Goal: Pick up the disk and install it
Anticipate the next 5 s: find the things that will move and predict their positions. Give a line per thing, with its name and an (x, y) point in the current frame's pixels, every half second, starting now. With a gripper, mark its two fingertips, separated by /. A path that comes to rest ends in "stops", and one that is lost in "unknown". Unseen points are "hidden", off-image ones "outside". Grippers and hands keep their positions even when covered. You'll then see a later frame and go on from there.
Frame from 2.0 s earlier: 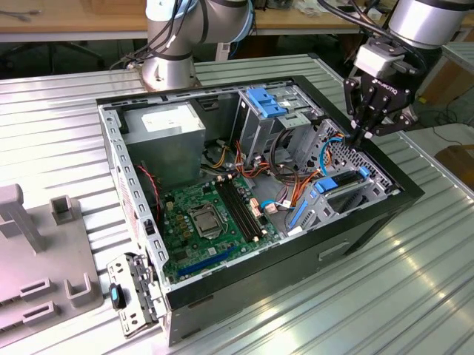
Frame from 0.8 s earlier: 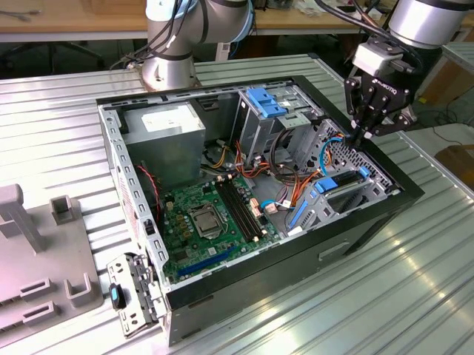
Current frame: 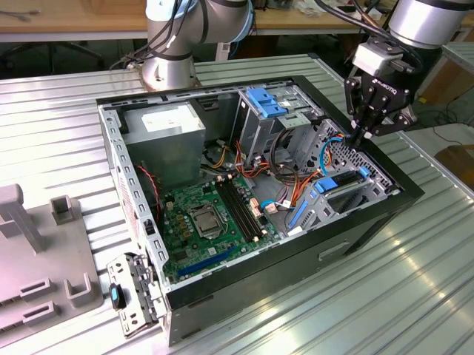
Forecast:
black SATA power connector: (352, 143) (352, 143) (353, 147) (352, 151) (348, 155) (347, 158) (347, 160) (347, 163) (347, 165) stops
gripper: (358, 140)/(361, 142) (358, 140)/(361, 142) (360, 143)/(363, 146) (358, 146)/(361, 149) (353, 150)/(356, 152) (354, 153)/(356, 155) (355, 156)/(357, 159) (353, 158)/(355, 160) (353, 160)/(356, 163) stops

